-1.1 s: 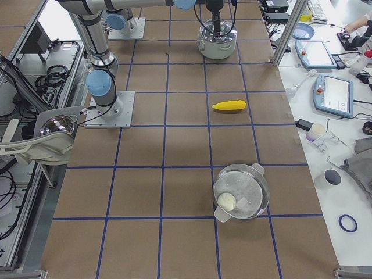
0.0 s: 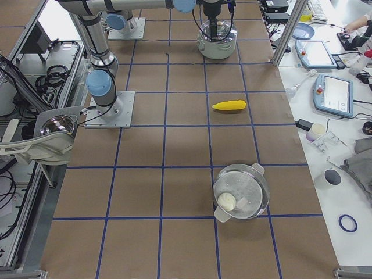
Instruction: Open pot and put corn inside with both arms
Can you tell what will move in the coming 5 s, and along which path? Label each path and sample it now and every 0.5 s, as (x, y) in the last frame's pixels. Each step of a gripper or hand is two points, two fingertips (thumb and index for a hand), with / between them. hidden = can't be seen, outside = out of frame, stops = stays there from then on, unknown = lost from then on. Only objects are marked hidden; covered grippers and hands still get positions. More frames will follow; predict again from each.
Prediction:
yellow corn cob: (230, 105) (230, 105) (230, 105) (230, 105) (230, 105) (230, 105) (230, 105) (230, 105) (230, 103) (232, 89) (230, 63)
glass pot lid: (218, 30) (218, 30) (218, 30) (218, 30) (218, 30) (218, 30) (218, 30) (221, 24) (226, 14) (225, 6) (217, 7)
right gripper: (214, 41)/(214, 36) (219, 46)/(219, 41) (224, 51)/(224, 46) (230, 64)/(230, 58) (236, 84)/(235, 78) (242, 104)/(241, 99) (241, 111)/(241, 105) (239, 109)/(239, 104) (239, 107)/(238, 102) (240, 92)/(239, 88) (237, 65)/(237, 61)
left gripper: outside outside outside outside outside (221, 26)/(221, 22) (221, 26)/(221, 23) (224, 20)/(224, 18) (230, 10)/(229, 7) outside outside
human hand: (350, 30)/(345, 28) (352, 32)/(347, 31) (354, 34)/(348, 34) stops

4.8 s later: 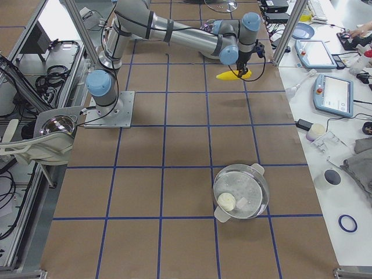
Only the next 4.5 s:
yellow corn cob: (234, 75) (225, 46) (219, 26) (217, 28) (218, 32) (219, 36) stops
glass pot lid: (221, 3) (212, 11) (206, 18) stops
right gripper: (241, 77)/(241, 73) (232, 48)/(231, 44) (224, 28)/(224, 25) (222, 30)/(222, 26) (222, 34)/(222, 30) (224, 37)/(224, 33) (231, 42)/(231, 37) (232, 48)/(232, 43) (224, 47)/(224, 42) (215, 37)/(215, 33)
human hand: (355, 36)/(349, 35) (355, 36)/(350, 35) (355, 35)/(349, 34) (353, 33)/(347, 33) (351, 32)/(346, 30) stops

